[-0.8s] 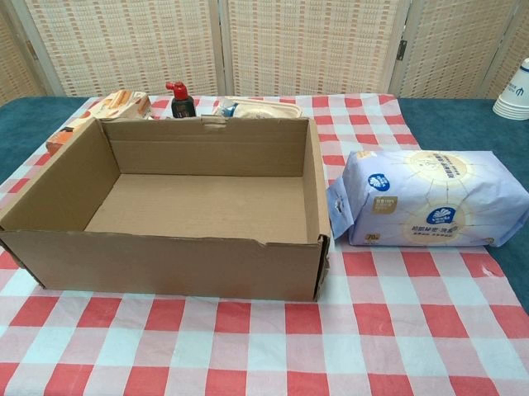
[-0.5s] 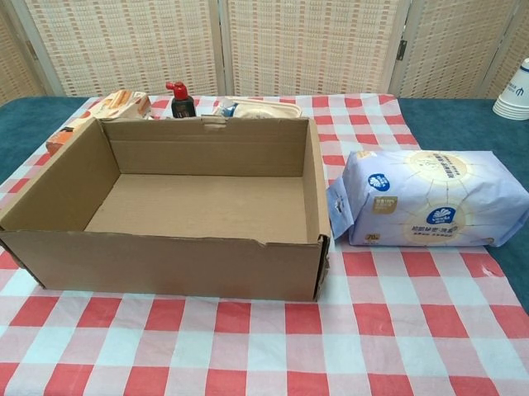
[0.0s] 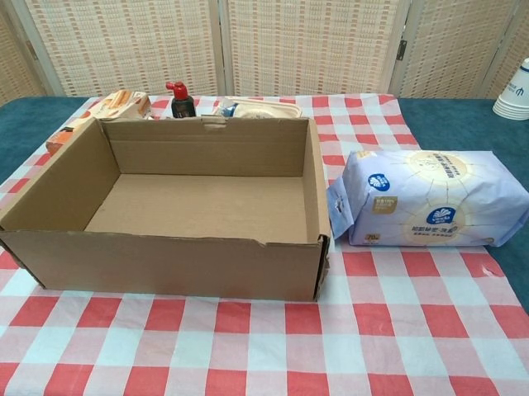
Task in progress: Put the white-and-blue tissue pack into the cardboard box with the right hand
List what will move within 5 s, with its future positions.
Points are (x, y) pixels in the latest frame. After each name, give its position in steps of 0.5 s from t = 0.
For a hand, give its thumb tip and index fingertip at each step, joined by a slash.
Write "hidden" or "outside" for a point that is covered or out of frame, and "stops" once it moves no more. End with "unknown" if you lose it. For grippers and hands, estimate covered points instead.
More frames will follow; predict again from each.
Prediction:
white-and-blue tissue pack: (431, 199) (431, 199) (431, 199) (431, 199) (431, 199) (431, 199) (432, 199) (433, 200) (445, 183) (461, 139) (445, 48)
right robot hand: outside outside outside (467, 205)/(405, 125) (456, 212)/(399, 136) (449, 223)/(393, 149) (445, 228)/(392, 154) (444, 225)/(395, 153) (453, 203)/(413, 135) (478, 158)/(438, 84) (465, 56)/(420, 0)

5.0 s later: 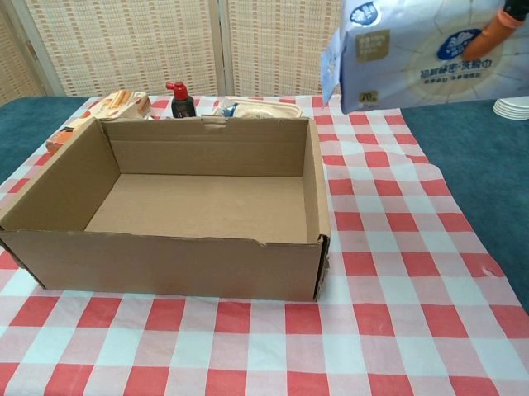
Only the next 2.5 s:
white-and-blue tissue pack: (445, 48) (322, 82) (219, 96) (181, 139) (212, 195) (212, 195)
right robot hand: (465, 56)/(420, 0) (326, 101)/(283, 12) (231, 116)/(188, 29) (193, 156)/(157, 77) (207, 140)/(160, 50) (422, 78)/(380, 0)

